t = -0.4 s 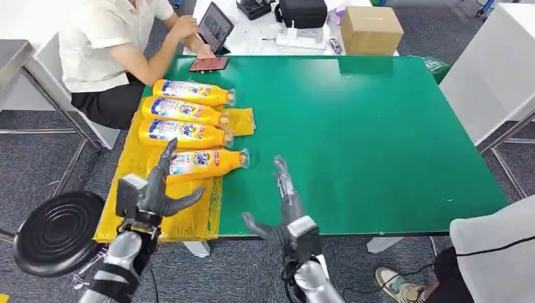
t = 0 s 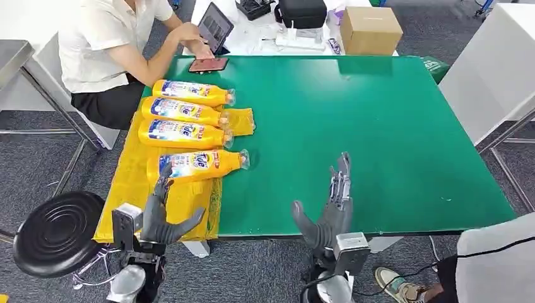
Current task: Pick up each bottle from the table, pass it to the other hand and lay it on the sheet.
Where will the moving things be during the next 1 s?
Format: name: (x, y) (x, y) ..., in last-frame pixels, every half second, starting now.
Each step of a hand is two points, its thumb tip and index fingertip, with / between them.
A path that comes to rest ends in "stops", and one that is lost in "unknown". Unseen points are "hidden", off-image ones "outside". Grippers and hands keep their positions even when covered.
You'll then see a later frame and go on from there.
left robot hand: (203, 209)/(170, 166) (193, 209)/(145, 162) (181, 213)/(129, 171)
right robot hand: (295, 203)/(345, 154) (311, 209)/(369, 166) (291, 208)/(338, 161)

